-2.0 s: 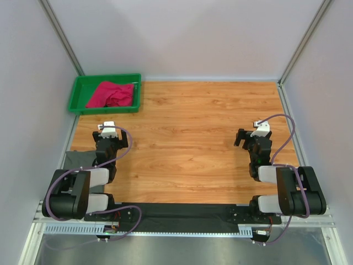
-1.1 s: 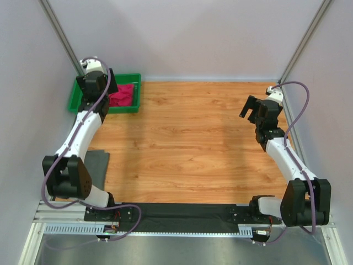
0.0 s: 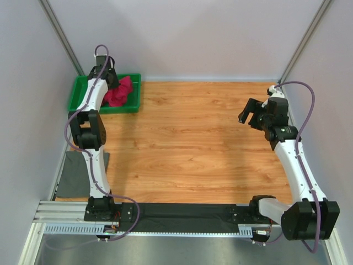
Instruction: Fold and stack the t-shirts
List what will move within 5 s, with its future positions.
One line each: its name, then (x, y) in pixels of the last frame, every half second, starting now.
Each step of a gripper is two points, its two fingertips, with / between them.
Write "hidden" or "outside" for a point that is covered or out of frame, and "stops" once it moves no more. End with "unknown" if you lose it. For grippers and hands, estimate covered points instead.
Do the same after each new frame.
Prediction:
magenta t-shirt: (115, 93) (151, 89) (173, 147) (175, 152) (175, 152) (177, 150) (177, 149) (177, 149) (176, 148) (201, 121) (232, 126)
robot's left gripper: (116, 86)/(116, 86) (145, 60)/(145, 60) (128, 146)/(142, 146) (154, 171)/(166, 174) (150, 168)/(163, 172) (145, 179)/(157, 181) (158, 184)/(170, 186) (166, 185)/(169, 185) (158, 175)/(158, 175) (157, 132)/(157, 132) (216, 157)/(216, 157)
robot's right gripper: (240, 116)/(256, 122) (237, 121)/(252, 127) (223, 147)/(237, 152) (195, 164)/(205, 167) (180, 156)/(187, 159) (210, 137)/(212, 138) (205, 153)/(216, 158) (190, 164)/(197, 166) (198, 153)/(198, 153) (255, 91)/(255, 91) (324, 87)/(324, 87)

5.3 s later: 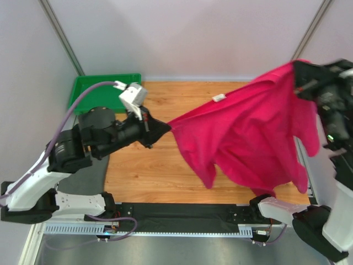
magenta t-shirt: (251, 130) (190, 170) (193, 169) (192, 168) (192, 149) (191, 138) (191, 137) (191, 136) (192, 136) (191, 143) (191, 146)
robot's left gripper: (173, 127)/(173, 127) (118, 175)/(132, 175) (160, 152)/(172, 156) (161, 148)/(172, 150) (162, 121)/(174, 124) (157, 110)/(170, 113) (136, 161)/(151, 159) (134, 168)/(147, 164) (138, 157)/(138, 157) (119, 164)/(132, 159) (141, 140)/(153, 138)
robot's right gripper: (297, 59)/(297, 59) (184, 121)/(192, 122) (223, 164)/(232, 167) (229, 167)/(238, 171) (234, 134)/(242, 138) (239, 118)/(250, 122) (236, 159)/(248, 166) (239, 166)/(247, 175) (249, 165)/(250, 165) (249, 172)/(254, 176) (236, 146)/(245, 150)

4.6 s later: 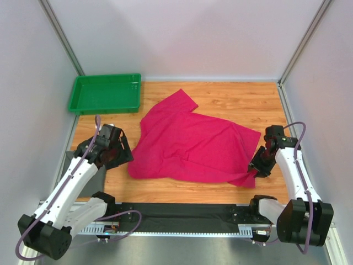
magenta t-shirt: (191, 145) (191, 146) (192, 139) (194, 129) (194, 128) (194, 128) (194, 128) (194, 128) (196, 122) (188, 126) (193, 136)
robot's left gripper: (118, 164)/(132, 159) (141, 140)/(153, 138) (155, 127)/(164, 126) (154, 115)/(166, 114) (139, 128)/(151, 129) (131, 138)/(142, 138) (138, 134)/(146, 133) (142, 130)/(142, 130) (134, 106)/(134, 106) (121, 97)/(121, 97) (133, 99)/(133, 99)
robot's right gripper: (249, 172)/(254, 176) (236, 146)/(245, 150) (236, 134)/(239, 135) (238, 109)/(246, 111) (239, 134)/(249, 137) (243, 139)/(253, 141) (243, 140)/(251, 141) (247, 138)/(247, 138) (256, 121)/(256, 121) (269, 109)/(269, 109) (256, 116)/(258, 116)

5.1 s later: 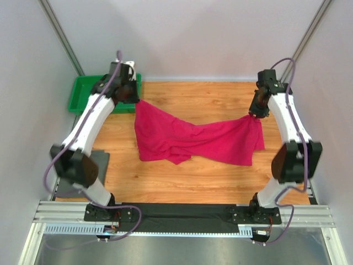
magenta t-shirt: (194, 138) (194, 139) (194, 139) (194, 139) (194, 139) (195, 139) (195, 139) (196, 126) (193, 114) (194, 123) (200, 131)
robot's left gripper: (137, 100)/(139, 100) (130, 123)/(140, 123) (134, 156)/(142, 152) (136, 159)/(142, 155) (142, 158)/(142, 158) (139, 146)/(139, 146) (138, 145)/(138, 145) (135, 101)/(135, 101) (121, 68)/(121, 68) (55, 90)/(55, 90) (153, 70)/(153, 70)
robot's right gripper: (253, 116)/(256, 117) (247, 127)/(255, 130) (242, 143)/(249, 147) (243, 144)/(251, 149) (245, 155)/(254, 163) (243, 164)/(250, 171) (246, 167)/(246, 167) (262, 119)/(262, 119) (290, 92)/(290, 92) (317, 107)/(317, 107) (271, 116)/(271, 116)

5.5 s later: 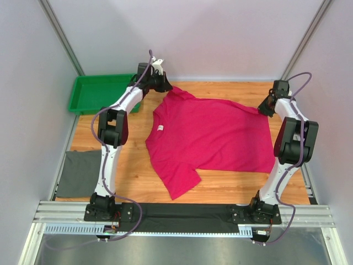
magenta t-shirt: (206, 139) (206, 139) (206, 141) (206, 145) stops
robot's left gripper: (173, 88)/(173, 88) (172, 85)/(172, 85) (165, 100)/(165, 100) (161, 109)/(161, 109) (163, 124)/(163, 124) (164, 130)/(164, 130) (163, 131)/(163, 131) (163, 136)/(163, 136) (157, 115)/(166, 115) (160, 105)/(166, 105) (159, 107)/(164, 106)
robot's right gripper: (261, 113)/(261, 113) (269, 106)/(269, 106) (267, 111)/(267, 111) (265, 124)/(265, 124) (270, 125)/(270, 125) (270, 126)/(270, 126) (270, 126)/(270, 126) (269, 132)/(269, 132) (269, 125)/(274, 129) (271, 107)/(277, 113) (268, 110)/(276, 117)

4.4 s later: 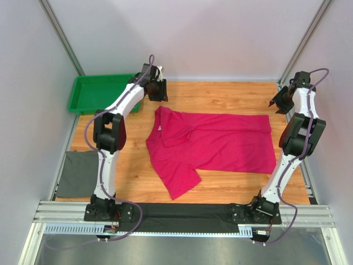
robot's left gripper: (162, 100)/(168, 100) (159, 105)/(164, 105) (162, 107)/(162, 107) (160, 107)/(160, 107) (154, 108)/(154, 108) (150, 95)/(159, 94) (147, 122)/(156, 123) (148, 168)/(156, 167) (156, 169)/(163, 167) (158, 165)/(158, 165) (158, 165)/(158, 165)
robot's right gripper: (271, 107)/(277, 113) (268, 110)/(276, 117) (266, 112)/(274, 118) (267, 115)/(268, 116) (273, 117)/(273, 117) (273, 113)/(279, 117) (270, 127)/(279, 135) (248, 151)/(257, 160) (253, 153)/(262, 162) (265, 167)/(271, 176) (272, 173)/(276, 181)

